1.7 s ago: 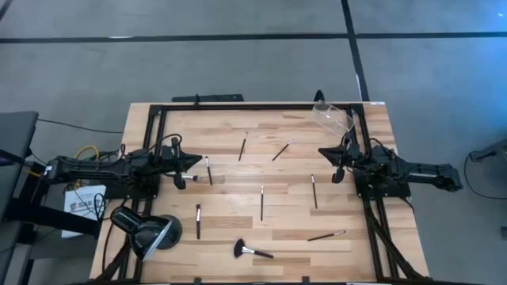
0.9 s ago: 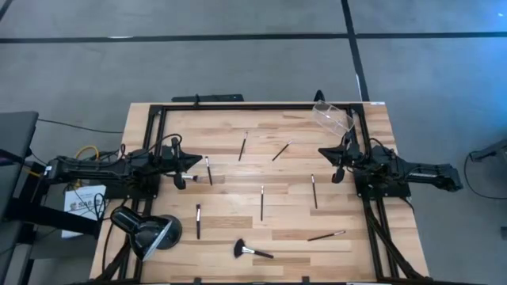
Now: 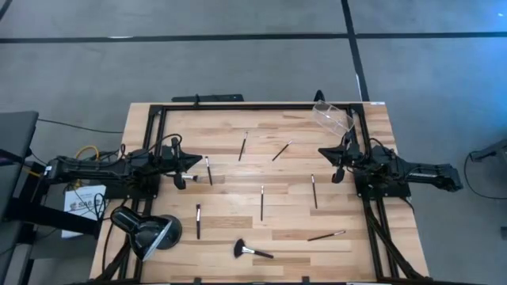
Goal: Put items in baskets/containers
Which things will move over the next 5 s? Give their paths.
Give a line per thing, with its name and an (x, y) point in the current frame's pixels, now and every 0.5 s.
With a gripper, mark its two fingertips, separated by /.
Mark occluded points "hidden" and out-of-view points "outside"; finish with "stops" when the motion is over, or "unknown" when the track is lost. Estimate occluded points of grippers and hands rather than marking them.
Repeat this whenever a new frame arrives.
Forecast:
robot's left gripper: (203, 158)/(203, 158) (203, 158)/(203, 158) (203, 157)/(203, 158) (203, 158)/(203, 158) (202, 156)/(202, 156) (202, 156)/(202, 156) (198, 151)/(198, 151) (195, 149)/(195, 149) (196, 147)/(196, 147) (216, 136)/(216, 136) (220, 139)/(220, 139)
robot's right gripper: (318, 150)/(318, 150) (318, 150)/(318, 150) (318, 150)/(318, 150) (318, 150)/(318, 150) (318, 150)/(318, 150) (321, 145)/(321, 145) (331, 134)/(331, 134) (323, 139)/(323, 139) (310, 152)/(310, 152) (296, 153)/(296, 153) (298, 161)/(298, 161)

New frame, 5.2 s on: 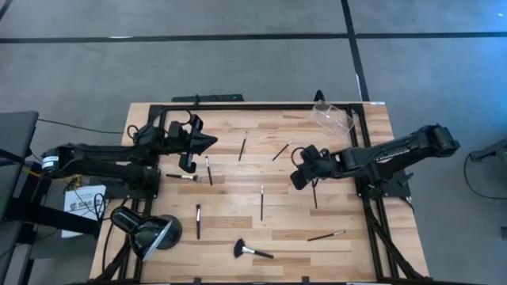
thin black makeup brush: (314, 191) (314, 191) (314, 191) (314, 191) (314, 191) (314, 191) (315, 191) (316, 189) (316, 164) (315, 141) (317, 125)
robot's left gripper: (217, 139)/(217, 139) (216, 137)/(216, 137) (214, 141)/(214, 142) (208, 144)/(208, 144) (207, 144)/(207, 145) (207, 144)/(207, 145) (207, 145)/(207, 145) (208, 145)/(208, 145) (208, 145)/(208, 145) (208, 144)/(208, 144) (218, 143)/(218, 143)
robot's right gripper: (298, 168)/(298, 168) (303, 176)/(303, 176) (308, 184)/(311, 183) (313, 186)/(315, 184) (314, 186)/(317, 185) (313, 188)/(316, 186) (315, 188)/(317, 187) (314, 185)/(315, 185) (308, 159)/(308, 159) (313, 135)/(313, 135) (310, 117)/(310, 117)

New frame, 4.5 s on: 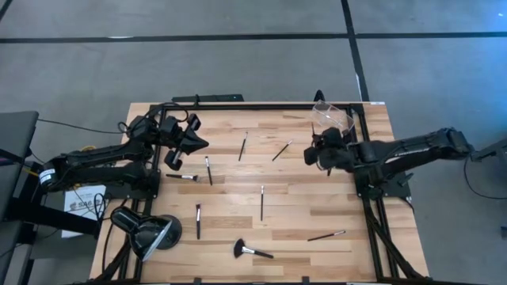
thin black makeup brush: (315, 141) (317, 125) (322, 110) (323, 97) (323, 97) (322, 102) (320, 108) stops
robot's left gripper: (208, 144)/(208, 144) (218, 143)/(218, 143) (218, 142)/(218, 142) (217, 141)/(217, 142) (217, 142)/(217, 142) (217, 142)/(217, 142) (218, 142)/(217, 142) (218, 141)/(218, 141) stops
robot's right gripper: (313, 135)/(313, 135) (310, 117)/(310, 117) (322, 100)/(322, 100) (322, 89)/(322, 89) (323, 91)/(324, 91) (321, 98)/(321, 98) (320, 100)/(323, 100) (315, 99)/(318, 98) (305, 144)/(307, 142) (307, 183)/(309, 181) (319, 219)/(321, 217)

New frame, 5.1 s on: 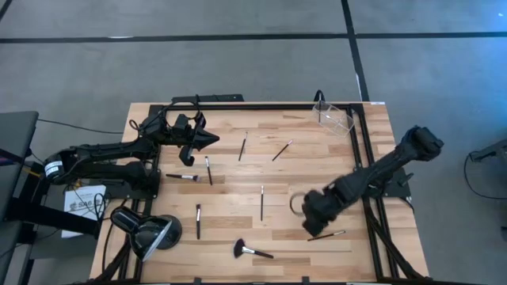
thin black makeup brush: (326, 236) (326, 236) (326, 236) (326, 236) (326, 236) (326, 235) (325, 230) (318, 217) (310, 202) (293, 188) (278, 180)
robot's left gripper: (219, 138)/(219, 138) (219, 140)/(219, 140) (230, 157)/(230, 157) (233, 160)/(231, 164) (233, 161)/(231, 164) (232, 161)/(231, 165) (232, 166)/(231, 170) (240, 168)/(239, 171) (257, 181)/(256, 183) (267, 184)/(266, 187) (266, 183)/(265, 185)
robot's right gripper: (320, 229)/(322, 227) (329, 238)/(330, 234) (331, 238)/(332, 234) (331, 237)/(331, 234) (332, 237)/(332, 233) (332, 238)/(332, 234) (332, 237)/(332, 236) (325, 217)/(325, 217) (315, 198)/(315, 198) (297, 183)/(297, 183) (282, 175)/(282, 175)

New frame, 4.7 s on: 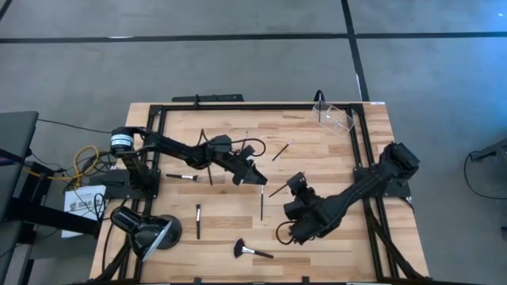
thin black makeup brush: (286, 184) (273, 177) (272, 177) (271, 169) (266, 155) (261, 155) (261, 156) (261, 156) (263, 154) (264, 151) (265, 147)
robot's left gripper: (267, 182)/(265, 184) (266, 183)/(265, 186) (265, 184)/(265, 185) (266, 179)/(265, 179) (260, 159)/(260, 159) (259, 163)/(259, 163) (259, 167)/(259, 167) (260, 166)/(260, 166) (260, 164)/(260, 165) (261, 158)/(260, 162) (261, 149)/(263, 160)
robot's right gripper: (291, 180)/(291, 180) (277, 173)/(277, 173) (276, 173)/(276, 173) (275, 173)/(275, 170) (287, 177)/(290, 173) (275, 164)/(277, 159) (269, 160)/(271, 149) (258, 159)/(259, 148) (259, 152)/(259, 146) (260, 145)/(260, 144) (264, 140)/(264, 139)

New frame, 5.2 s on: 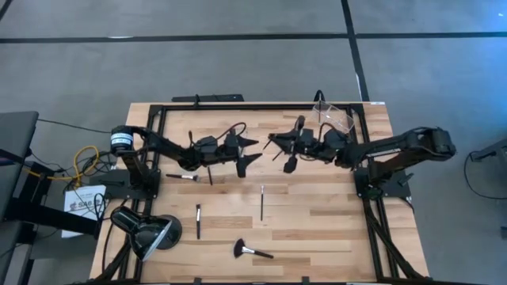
thin black makeup brush: (269, 142) (289, 110) (311, 94) (320, 96) (324, 99) (327, 101) (329, 103) (331, 105) stops
robot's left gripper: (259, 142)/(262, 153) (252, 123)/(256, 134) (249, 113)/(253, 123) (253, 122)/(257, 132) stops
robot's right gripper: (270, 134)/(270, 134) (289, 101)/(290, 100) (309, 87)/(310, 87) (318, 89)/(318, 89) (321, 94)/(321, 94) (326, 97)/(326, 97) (327, 99)/(328, 99) (329, 98)/(329, 98) (327, 97)/(331, 96) (327, 94)/(329, 93) (330, 91)/(330, 91)

